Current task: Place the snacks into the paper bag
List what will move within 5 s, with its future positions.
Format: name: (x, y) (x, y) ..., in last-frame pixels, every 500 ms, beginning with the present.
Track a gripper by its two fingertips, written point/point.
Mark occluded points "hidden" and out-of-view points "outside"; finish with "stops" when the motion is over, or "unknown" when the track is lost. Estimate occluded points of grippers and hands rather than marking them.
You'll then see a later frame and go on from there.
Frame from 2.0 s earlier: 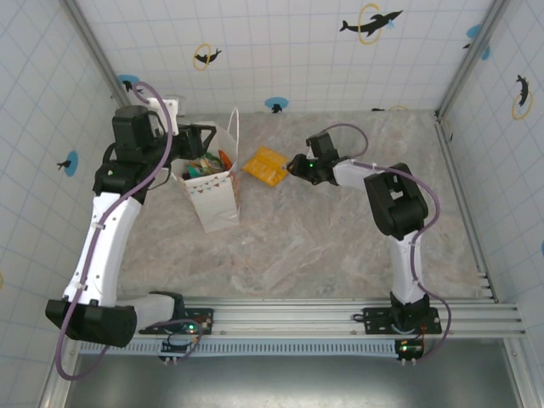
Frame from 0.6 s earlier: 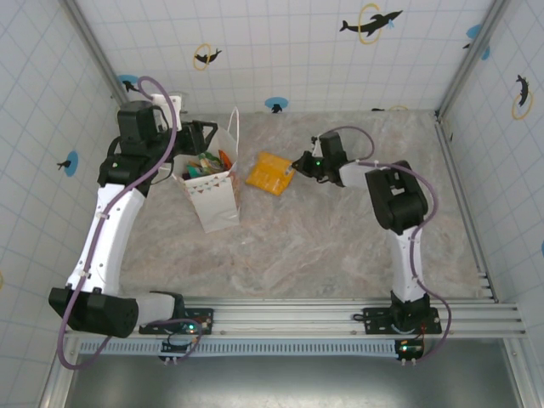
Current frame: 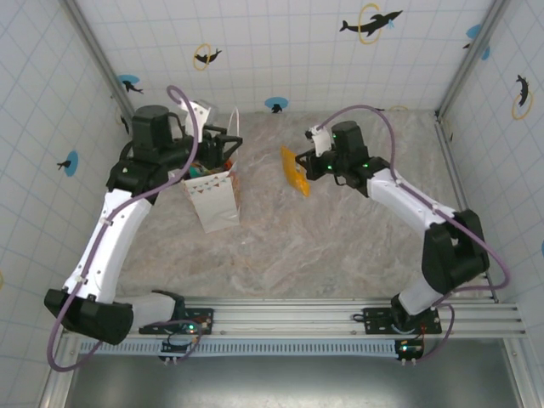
yellow snack packet: (295, 171) (298, 191) (297, 207) (293, 209) (291, 201) (277, 162) (228, 123) (195, 116) (195, 144) (203, 152) (211, 157)
robot's left gripper: (227, 132)/(241, 141) (267, 171)/(274, 190) (279, 189)/(284, 209) (283, 203)/(284, 211) (284, 203)/(284, 204) (274, 165)/(274, 165) (209, 117)/(209, 117) (174, 98)/(175, 97) (188, 142)/(188, 142) (194, 151)/(198, 147) (181, 129)/(188, 123)
robot's right gripper: (297, 159)/(297, 159) (305, 179)/(305, 179) (302, 193)/(302, 193) (300, 196)/(300, 196) (303, 198)/(306, 189) (320, 182)/(329, 176) (320, 179)/(329, 175) (318, 184)/(327, 181) (315, 187)/(324, 184) (315, 189)/(323, 186) (311, 192)/(320, 189)

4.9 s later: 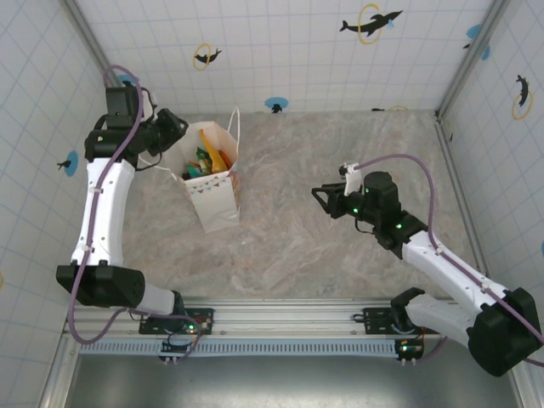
yellow snack packet: (212, 156) (210, 160) (209, 162) (208, 162) (208, 161) (208, 161) (244, 159) (280, 158) (292, 158) stops
white paper bag with handles: (208, 175) (208, 175) (208, 175) (208, 175) (209, 175) (209, 174) (244, 171) (276, 170) (286, 170) stops
robot's left gripper: (180, 132)/(187, 126) (206, 139)/(210, 135) (202, 157)/(204, 156) (208, 128)/(217, 121) (229, 116)/(236, 109) (246, 122)/(250, 118) (287, 118)/(287, 118) (340, 135)/(342, 134) (311, 114)/(323, 111) (225, 99)/(243, 94) (162, 159)/(194, 153)
robot's right gripper: (312, 191)/(321, 188) (307, 196)/(315, 193) (307, 197)/(315, 194) (301, 195)/(310, 191) (299, 197)/(309, 192) (300, 197)/(310, 193) (312, 190)/(323, 187) (329, 188)/(340, 186) (327, 183)/(339, 182) (339, 173)/(352, 173) (354, 189)/(381, 192)

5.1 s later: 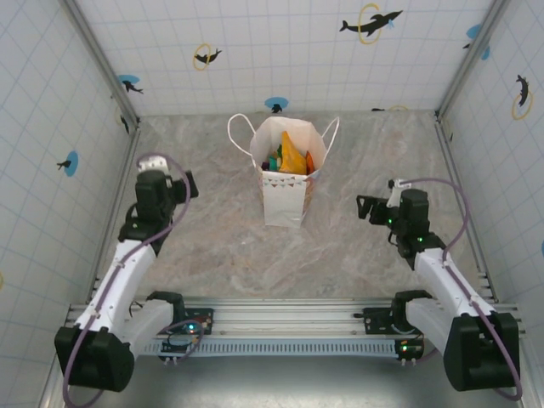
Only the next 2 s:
robot's left gripper: (159, 179)/(190, 172) (153, 218)/(182, 208) (157, 214)/(185, 206) (149, 216)/(178, 206) (151, 216)/(179, 206)
robot's right gripper: (358, 197)/(384, 200) (370, 218)/(398, 223) (382, 202)/(411, 208) (378, 207)/(408, 211) (378, 207)/(408, 211)

